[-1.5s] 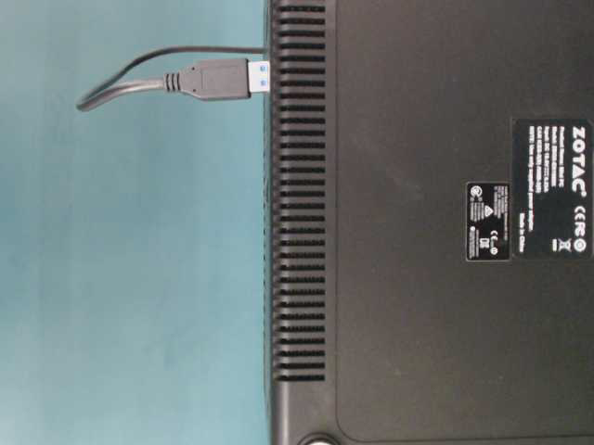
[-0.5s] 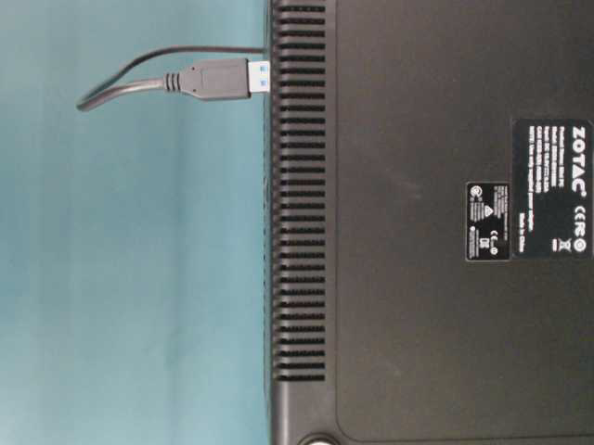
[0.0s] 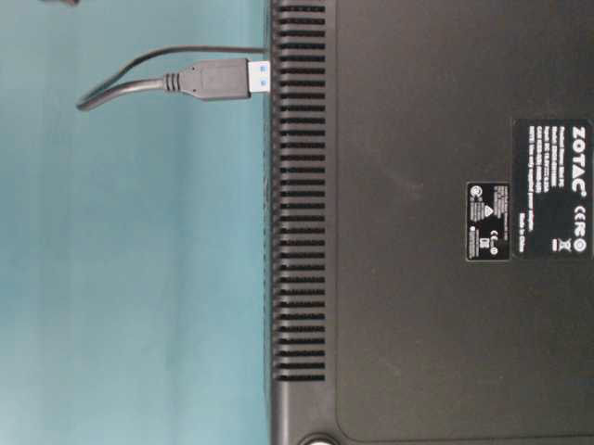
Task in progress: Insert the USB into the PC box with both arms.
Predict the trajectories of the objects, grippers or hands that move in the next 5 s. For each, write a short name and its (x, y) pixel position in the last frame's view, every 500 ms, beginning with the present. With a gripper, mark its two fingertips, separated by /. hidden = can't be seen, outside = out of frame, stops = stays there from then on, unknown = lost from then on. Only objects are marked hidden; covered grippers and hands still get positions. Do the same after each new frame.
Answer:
black USB cable plug: (219, 79) (219, 79) (219, 79) (219, 79) (219, 79) (219, 79) (218, 81) (155, 124) (175, 157) (186, 187) (216, 190)
black robot gripper: (74, 3)/(69, 1) (111, 35)/(115, 42) (148, 68)/(161, 83) (177, 87)/(192, 105) (192, 83)/(200, 98) (204, 82)/(205, 94) (207, 82)/(206, 94) (142, 122)/(140, 130) (163, 158)/(161, 163) (173, 189)/(171, 193) (203, 190)/(199, 195)

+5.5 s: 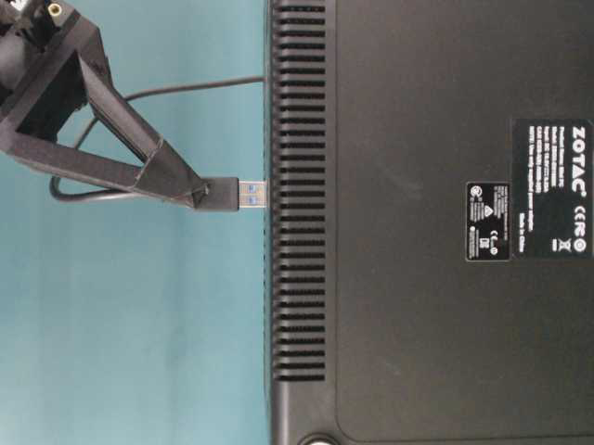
black USB cable plug: (217, 194) (217, 198) (217, 199) (217, 199) (217, 199) (217, 196) (231, 191) (231, 193) (231, 197) stops
black robot gripper: (205, 193)/(201, 198) (207, 197)/(203, 202) (208, 198)/(204, 203) (207, 198)/(203, 202) (207, 198)/(203, 203) (208, 194)/(204, 199) (224, 188)/(218, 195) (225, 192)/(219, 197) (228, 196)/(222, 200) (232, 197)/(225, 200) (234, 197)/(228, 201)

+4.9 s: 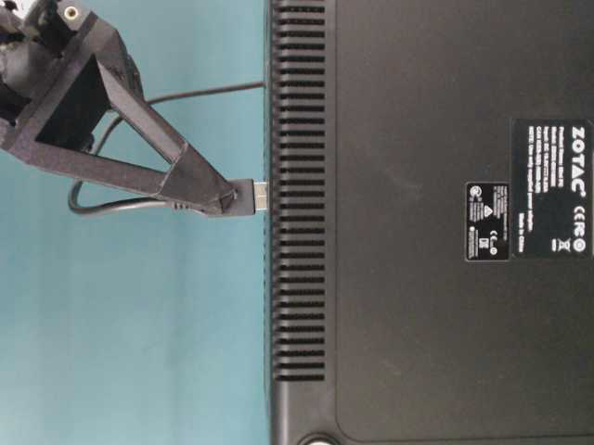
black robot gripper: (234, 197)/(227, 201) (236, 196)/(228, 199) (245, 186)/(233, 191) (233, 186)/(220, 190) (188, 200)/(186, 205) (193, 196)/(190, 200) (193, 201)/(191, 203) (195, 199)/(193, 202) (197, 199)/(195, 201) (200, 199)/(197, 201) (205, 196)/(201, 199)

